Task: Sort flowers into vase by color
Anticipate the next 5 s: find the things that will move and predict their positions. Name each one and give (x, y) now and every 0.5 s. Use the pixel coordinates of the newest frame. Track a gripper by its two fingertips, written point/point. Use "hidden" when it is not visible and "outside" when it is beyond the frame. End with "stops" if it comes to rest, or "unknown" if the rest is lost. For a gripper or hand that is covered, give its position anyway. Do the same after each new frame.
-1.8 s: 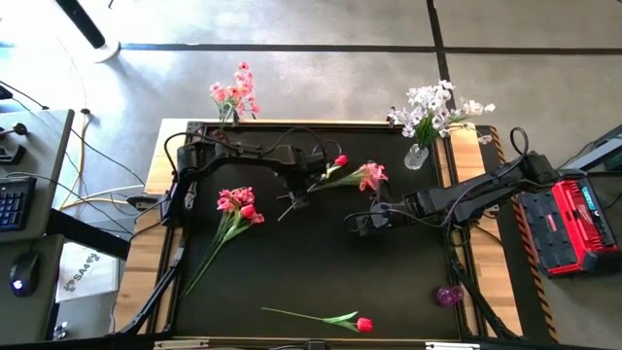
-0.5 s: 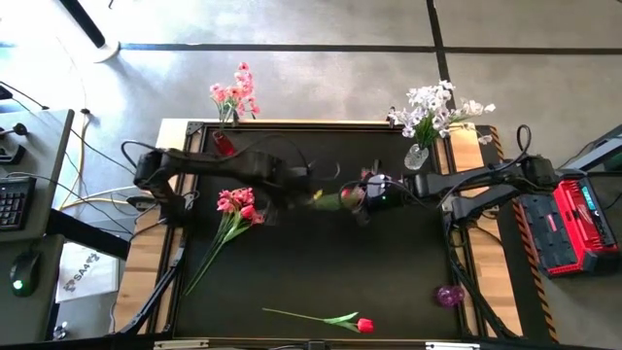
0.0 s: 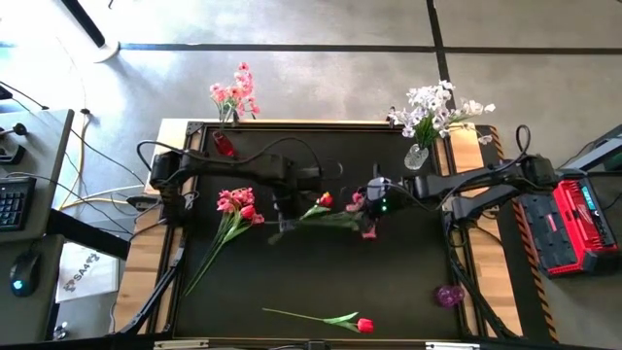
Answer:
pink flower bunch: (338, 220) (362, 261) (388, 183) (398, 119) (408, 146) (391, 150) (363, 155) (353, 146) (346, 137) (324, 109) (252, 87)
red tulip: (309, 212) (314, 233) stops
left gripper: (291, 221)/(291, 225) (282, 249)/(279, 252) (321, 188)/(318, 191) (328, 161)/(326, 164) (331, 179)/(328, 182) (321, 187)/(318, 190) (333, 186)/(330, 189) (340, 180)/(337, 184) (337, 172)/(334, 176) (315, 144)/(313, 148) (268, 117)/(270, 121)
right gripper: (361, 209)/(363, 186) (356, 227)/(366, 199) (345, 227)/(350, 212) (367, 199)/(367, 182) (354, 190)/(361, 172) (344, 187)/(353, 169) (338, 191)/(344, 173) (335, 185)/(341, 170) (338, 176)/(345, 160) (350, 152)/(357, 138) (347, 157)/(352, 145)

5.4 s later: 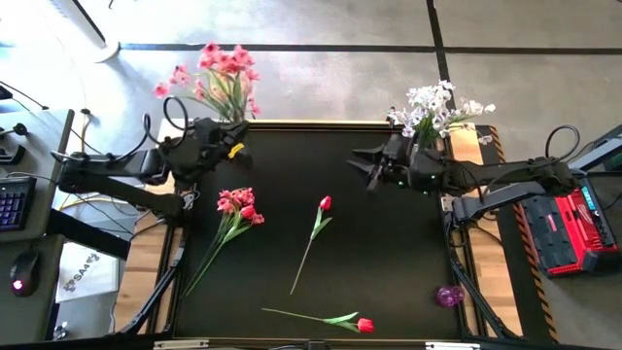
pink flower bunch: (220, 91) (189, 105) (166, 115) (169, 104) (173, 94) (177, 87) (183, 94) (185, 104) (188, 105) (191, 105) (195, 104)
light pink flower bunch: (233, 98) (233, 98) (233, 98) (233, 98) (233, 98) (233, 98) (235, 99) (237, 100) (240, 104) (243, 107) (247, 106)
left gripper: (246, 122)/(249, 126) (226, 127)/(229, 131) (209, 129)/(213, 132) (207, 118)/(210, 121) (204, 108)/(208, 110) (202, 101)/(206, 104) (207, 112)/(211, 115) (212, 120)/(215, 123) (213, 119)/(217, 122) stops
right gripper: (346, 162)/(351, 151) (344, 161)/(350, 150) (342, 161)/(349, 151) (339, 167)/(347, 156) (336, 172)/(344, 161) (334, 175)/(342, 164) (334, 175)/(342, 165) (334, 177)/(341, 166) (334, 178)/(340, 168) (333, 179)/(339, 169) (334, 183)/(339, 173)

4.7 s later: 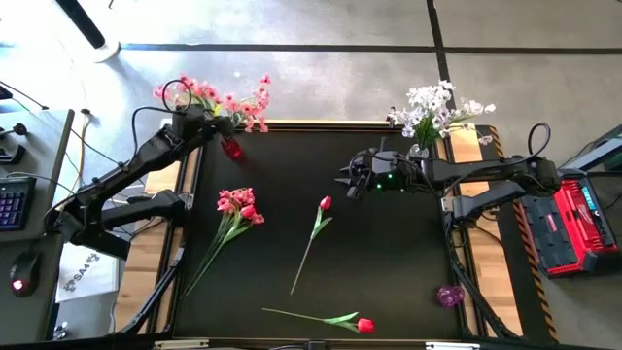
pink flower bunch: (192, 105) (196, 103) (197, 108) (193, 110) (189, 119) stops
pink flower bunch: (223, 231) (223, 231) (223, 231) (223, 231) (223, 231) (223, 231) (223, 231) (223, 231) (223, 231) (230, 235) (244, 235)
red tulip: (224, 243) (224, 243) (224, 243) (224, 243) (224, 243) (224, 243) (224, 243) (224, 243) (224, 243) (229, 246) (241, 247)
left gripper: (216, 117)/(220, 120) (216, 113)/(221, 117) (207, 105)/(226, 120) (209, 99)/(226, 108) (232, 103)/(239, 114) (239, 142)/(238, 156) (239, 190)/(233, 207) (221, 215)/(231, 231) (216, 231)/(231, 240) (227, 239)/(235, 244) (240, 238)/(244, 241)
right gripper: (333, 180)/(339, 170) (334, 185)/(339, 175) (335, 188)/(340, 178) (338, 190)/(342, 180) (339, 197)/(343, 186) (340, 198)/(344, 186) (342, 197)/(344, 185) (349, 221)/(352, 206) (355, 230)/(354, 211) stops

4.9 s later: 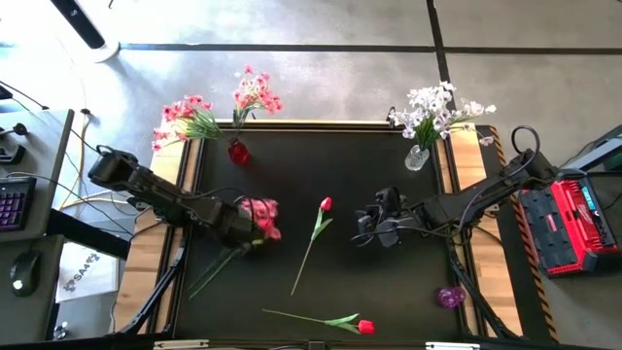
pink flower bunch: (239, 239) (261, 217) (284, 195) (297, 172) (276, 146) (276, 143) (243, 114) (225, 97) (221, 97) (219, 104) (221, 111)
red tulip: (237, 250) (258, 235) (279, 219) (300, 210) (320, 222) (328, 227) stops
left gripper: (237, 242)/(241, 245) (253, 221)/(256, 224) (270, 200)/(272, 203) (280, 178)/(281, 182) (265, 156)/(267, 160) (267, 155)/(270, 158) (241, 130)/(244, 133) (229, 111)/(233, 114) (228, 111)/(232, 114) (228, 120)/(232, 122) (229, 127)/(233, 130)
right gripper: (356, 229)/(355, 211) (356, 225)/(356, 208) (356, 221)/(357, 205) (356, 214)/(358, 199) (359, 198)/(362, 181) (355, 187)/(359, 170) (352, 181)/(359, 165) stops

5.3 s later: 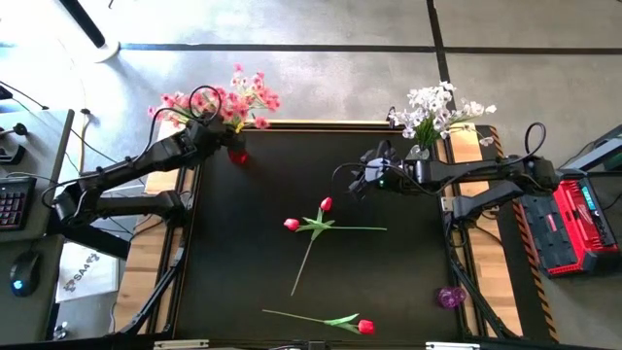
red tulip: (328, 227) (328, 227) (328, 227) (328, 227) (329, 225) (330, 213) (339, 188) (354, 189) (359, 191) (363, 193) (363, 201)
left gripper: (231, 129)/(236, 133) (217, 115)/(236, 131) (210, 104)/(227, 124) (203, 103)/(218, 119) (218, 113)/(230, 132) (225, 117)/(231, 131) (250, 153)/(247, 168) (298, 189)/(294, 207) (337, 207)/(334, 228) (360, 221)/(357, 241) (366, 226)/(363, 246)
right gripper: (351, 175)/(360, 158) (349, 184)/(357, 164) (346, 220)/(348, 197) (343, 234)/(344, 216) (342, 231)/(343, 223) (341, 221)/(343, 217) (342, 199)/(344, 195) (355, 204)/(356, 200) (358, 210)/(359, 206) (360, 215)/(361, 211) (359, 222)/(360, 218)

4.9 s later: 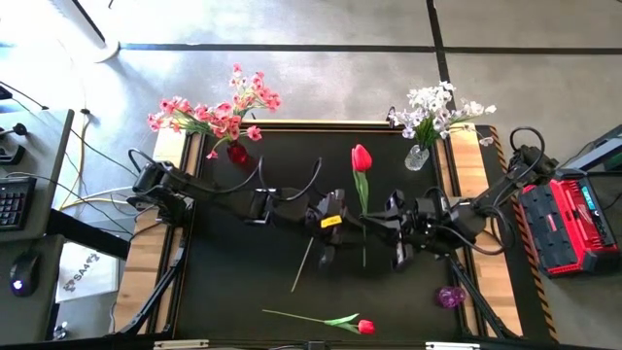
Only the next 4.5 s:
red tulip: (363, 197) (363, 217) (363, 233) (369, 233) (401, 236) (434, 239) (446, 251) (447, 262) stops
left gripper: (367, 224)/(364, 245) (361, 234)/(357, 250) (355, 243)/(349, 257) (348, 243)/(339, 265) (340, 241)/(331, 262) (332, 239)/(324, 260) (334, 227)/(328, 248) (339, 213)/(336, 234) (342, 205)/(343, 228) (347, 203)/(351, 227)
right gripper: (360, 219)/(361, 215) (356, 233)/(357, 229) (353, 245)/(354, 241) (359, 246)/(360, 242) (395, 248)/(396, 244) (431, 250)/(431, 246) (442, 260)/(442, 256) (443, 271)/(443, 267) stops

